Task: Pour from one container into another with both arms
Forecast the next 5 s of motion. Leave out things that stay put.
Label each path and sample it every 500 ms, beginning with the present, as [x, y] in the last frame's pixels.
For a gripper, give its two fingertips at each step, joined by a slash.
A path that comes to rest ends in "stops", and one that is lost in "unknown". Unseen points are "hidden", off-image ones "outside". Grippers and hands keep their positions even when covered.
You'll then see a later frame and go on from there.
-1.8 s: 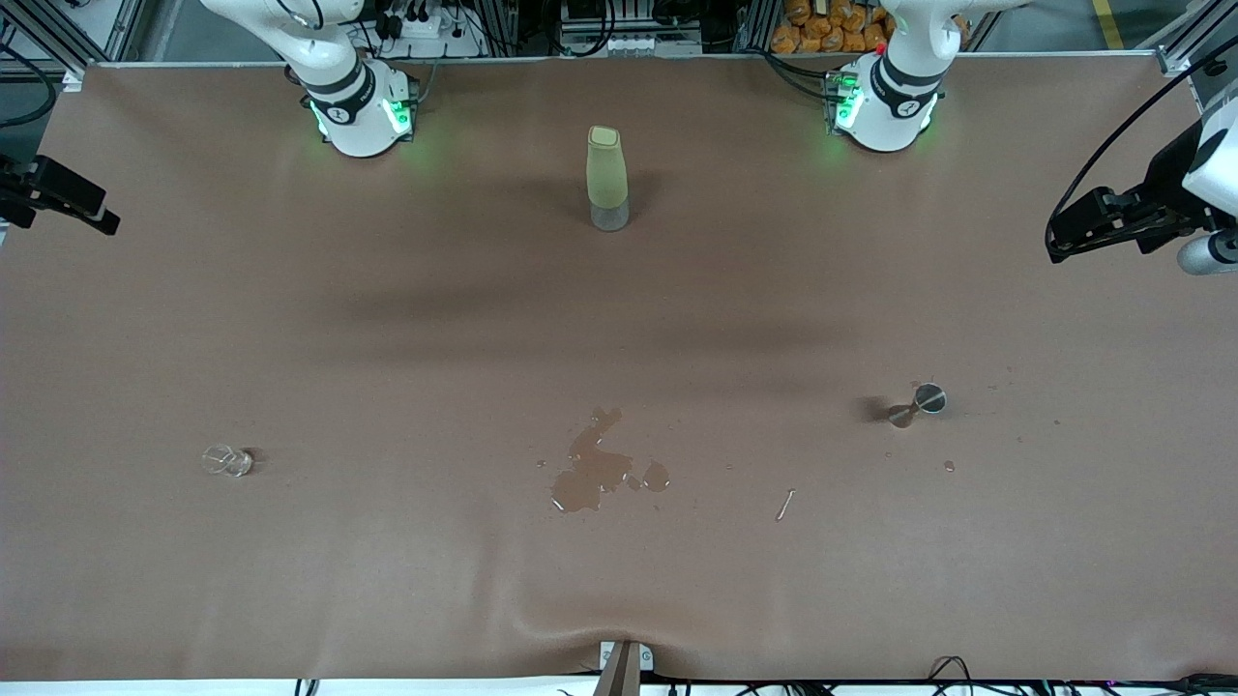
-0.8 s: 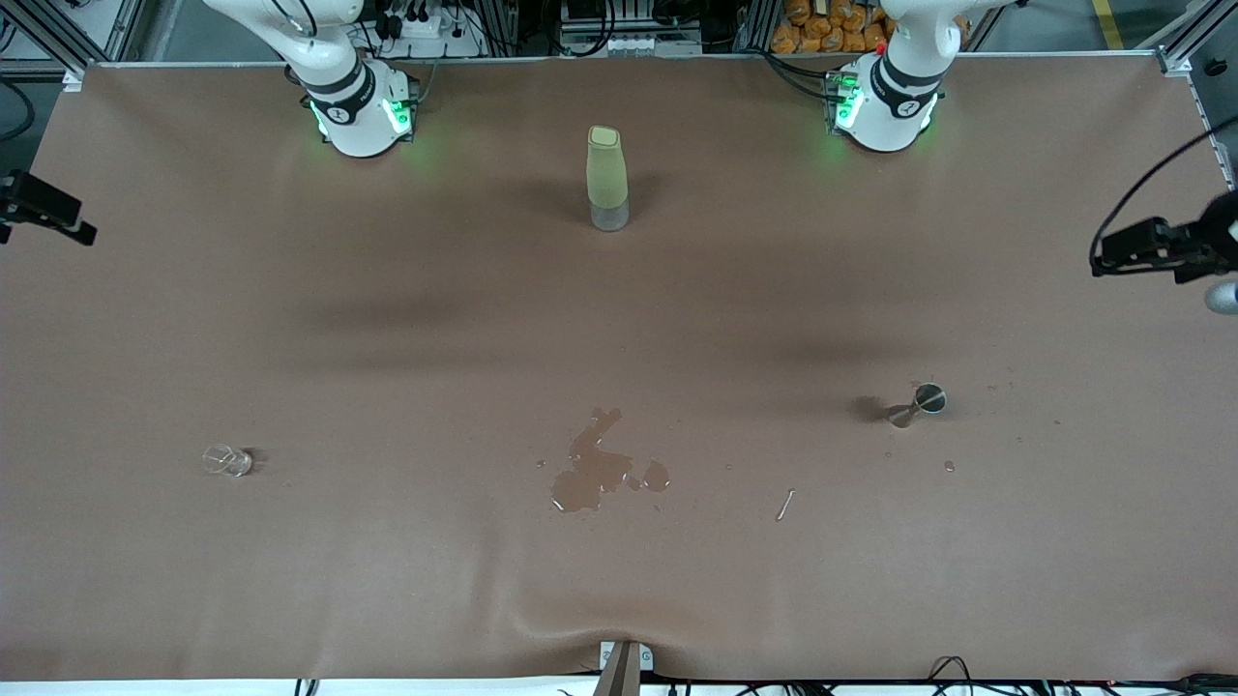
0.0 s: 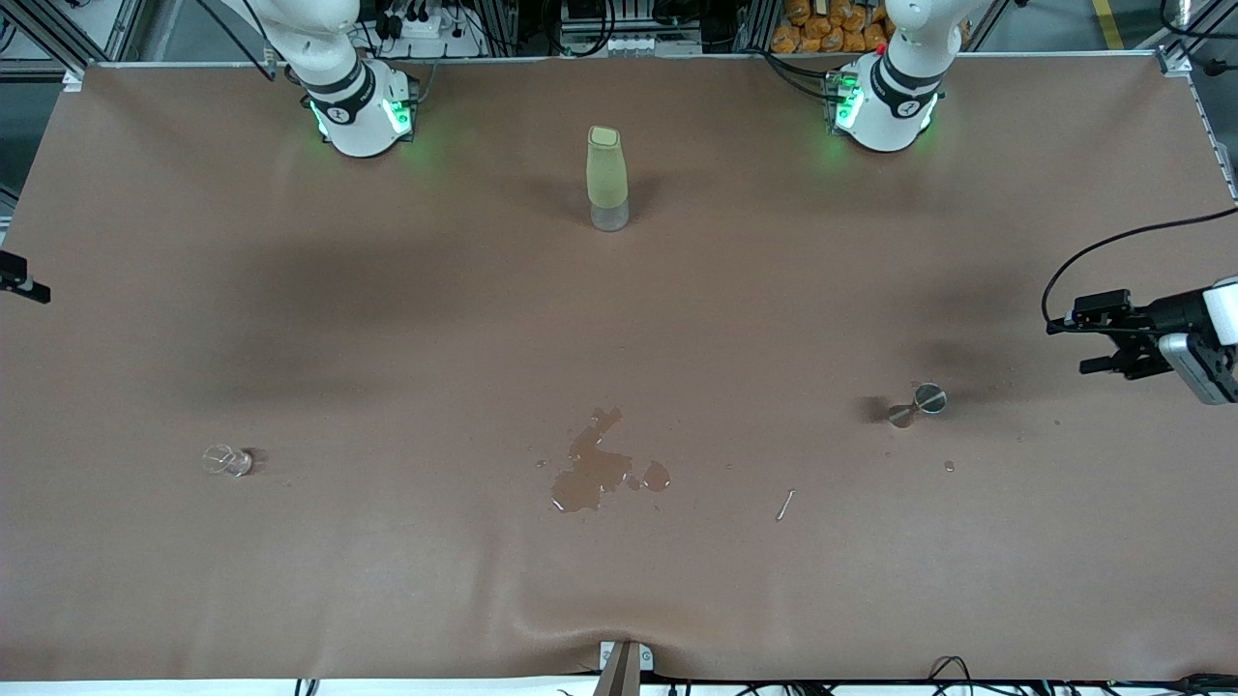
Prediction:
small clear glass: [228, 462] [228, 462] [228, 462] [228, 462] [228, 462] [228, 462] [228, 462] [228, 462] [230, 464] [238, 471] [250, 479]
metal jigger: [919, 404] [919, 404] [919, 404] [918, 405] [918, 406] [917, 408] [911, 411] [905, 415] [875, 424] [767, 450] [664, 473]
robot's left gripper: [1050, 330]/[1082, 366] [998, 356]/[1013, 402] [962, 373]/[973, 414] [938, 389]/[947, 420] [923, 400]/[931, 425] [909, 404]/[916, 428] [905, 403]/[912, 427] [903, 409]/[907, 420] [872, 422]/[875, 434] [756, 454]/[758, 468] [651, 474]/[655, 488]
robot's right gripper: outside/[47, 297] [7, 373]/[64, 335] [77, 409]/[124, 367] [133, 438]/[173, 396] [168, 448]/[206, 408] [179, 462]/[218, 420] [193, 480]/[233, 439] [207, 491]/[245, 451] [222, 500]/[260, 460] [243, 493]/[255, 480] [274, 512]/[280, 505]

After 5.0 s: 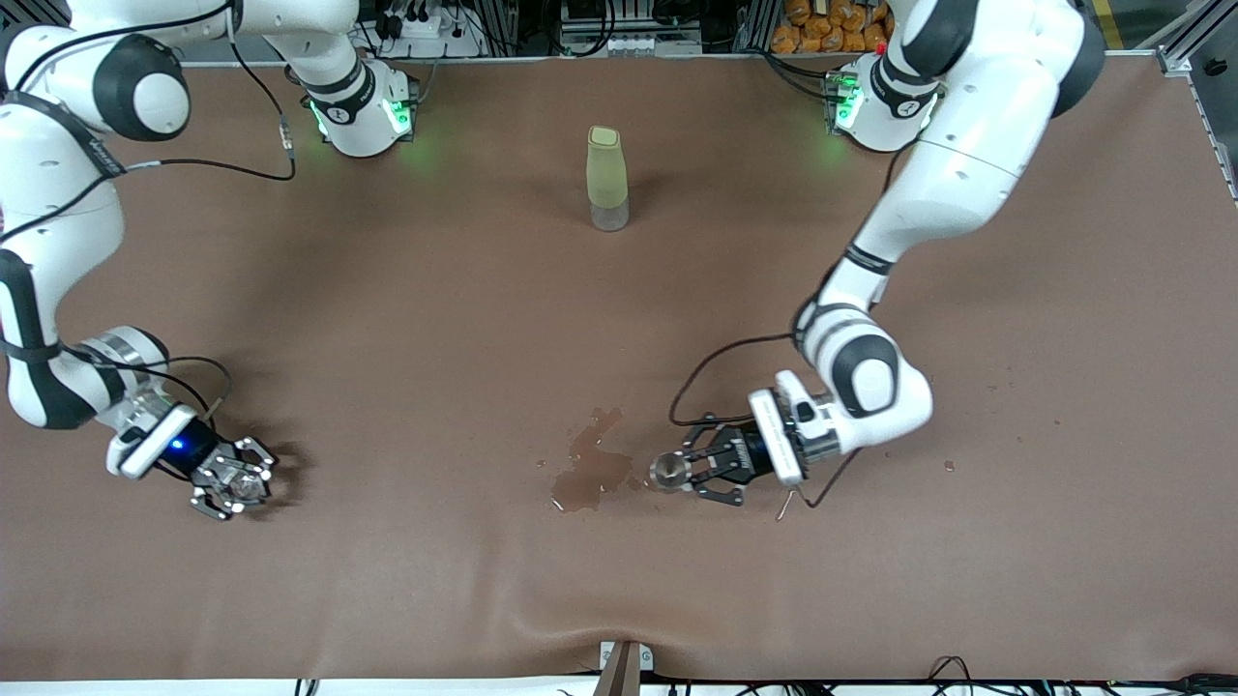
small clear glass: [246, 478] [305, 501] [365, 524] [434, 494] [505, 454] [524, 434] [535, 417] [546, 400] stops
metal jigger: [667, 474] [620, 460] [572, 447] [562, 443] stops
robot's left gripper: [657, 473]/[662, 487] [598, 463]/[603, 477] [562, 449]/[567, 462] [555, 447]/[560, 461] stops
robot's right gripper: [268, 509]/[274, 502] [342, 542]/[348, 534] [403, 554]/[408, 545] [497, 518]/[501, 508] [564, 463]/[567, 453] [584, 413]/[587, 405] [598, 394]/[600, 387] [599, 388]/[601, 382] stops

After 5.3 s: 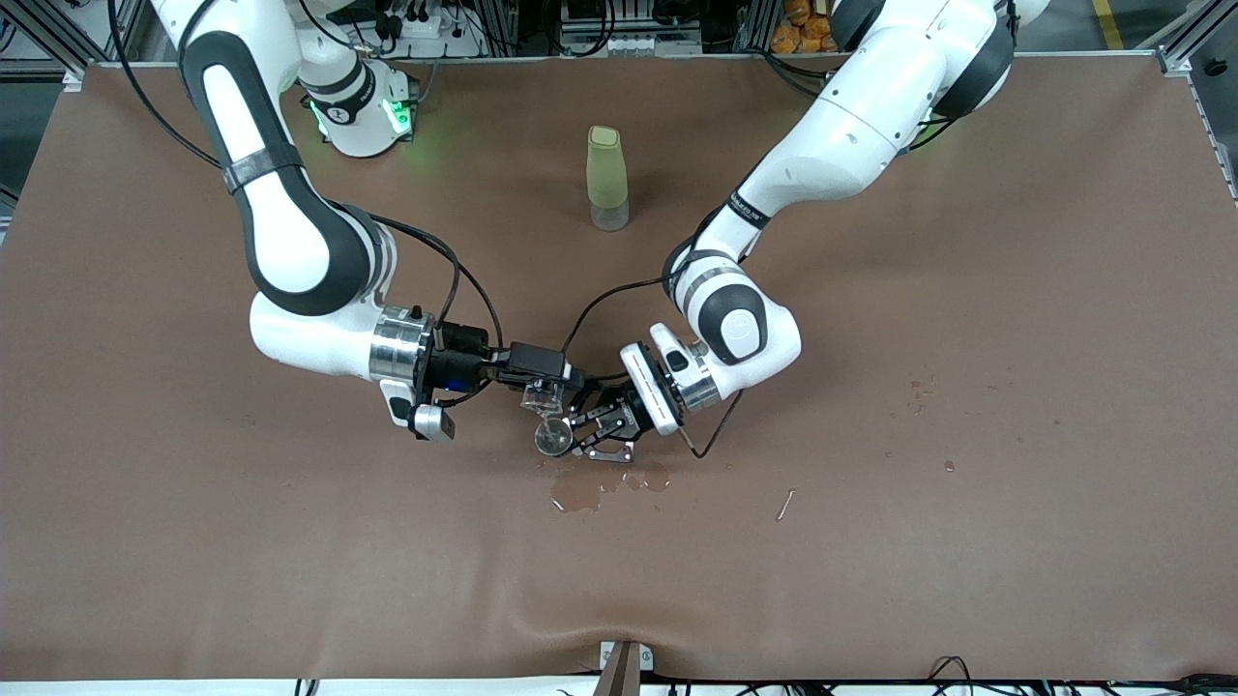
small clear glass: [544, 392] [542, 391] [540, 389] [535, 389] [491, 412] [430, 445] [331, 464] [264, 469] [233, 470] [236, 478] [245, 479]
metal jigger: [555, 441] [555, 441] [555, 441] [566, 450] [611, 472] [671, 500] [768, 520] [838, 500] [889, 467] [918, 428] [929, 404]
robot's left gripper: [547, 442]/[553, 454] [548, 442]/[553, 454] [548, 442]/[553, 455] [553, 447]/[559, 460] [584, 475]/[591, 487] [648, 505]/[655, 518] [755, 522]/[761, 536] [819, 497]/[823, 511] [875, 462]/[877, 475] [908, 423]/[909, 436] [914, 400]/[915, 412]
robot's right gripper: [597, 383]/[598, 381] [597, 383]/[598, 382] [595, 381]/[596, 380] [592, 384]/[593, 385] [588, 395]/[589, 393] [511, 447]/[513, 442] [381, 472]/[383, 464] [303, 485]/[307, 477] [260, 488]/[265, 480] [257, 505]/[263, 498] [260, 511]/[283, 481]

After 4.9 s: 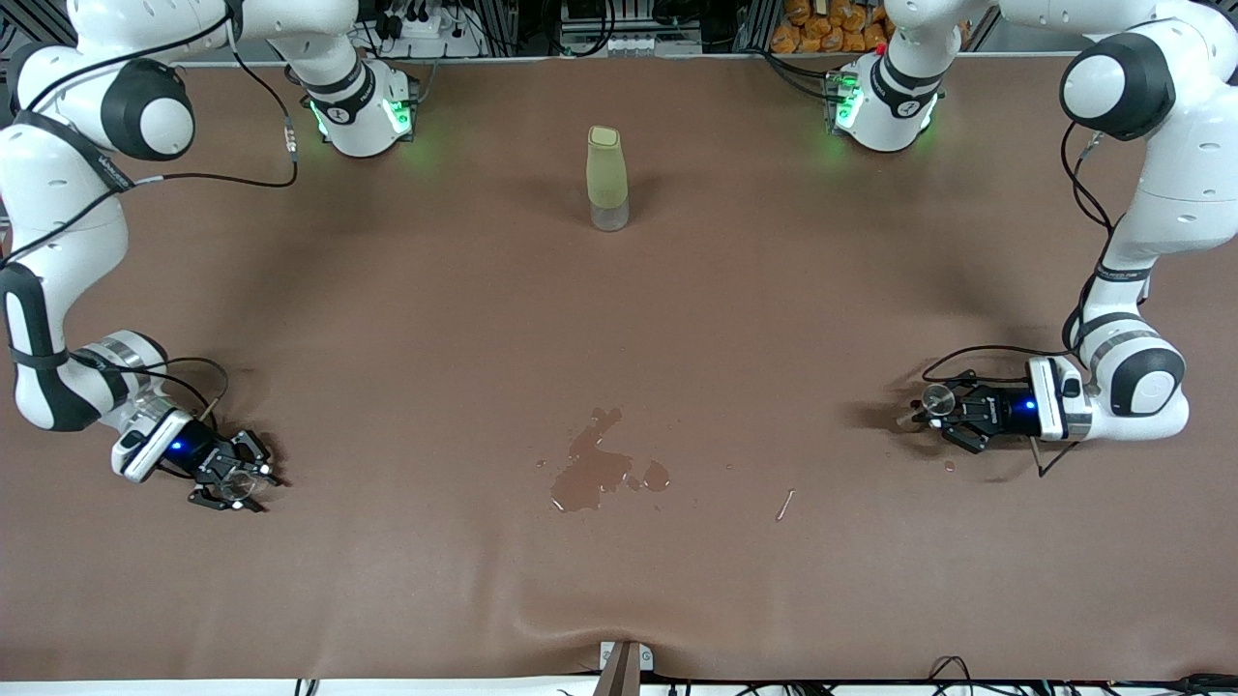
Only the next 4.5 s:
robot's left gripper: [914, 405]/[915, 417] [916, 396]/[917, 407] [912, 392]/[913, 407] [935, 373]/[937, 419] [1035, 365]/[1041, 414] [1078, 374]/[1095, 416] [1072, 367]/[1125, 385] [1038, 350]/[1110, 346] [1066, 297]/[1140, 290] [1065, 260]/[1142, 254]
robot's right gripper: [260, 510]/[276, 488] [251, 514]/[282, 469] [215, 510]/[246, 462] [169, 506]/[197, 452] [152, 515]/[184, 458] [123, 490]/[167, 433] [109, 417]/[169, 374] [77, 295]/[150, 280] [69, 254]/[142, 255] [69, 248]/[143, 250]

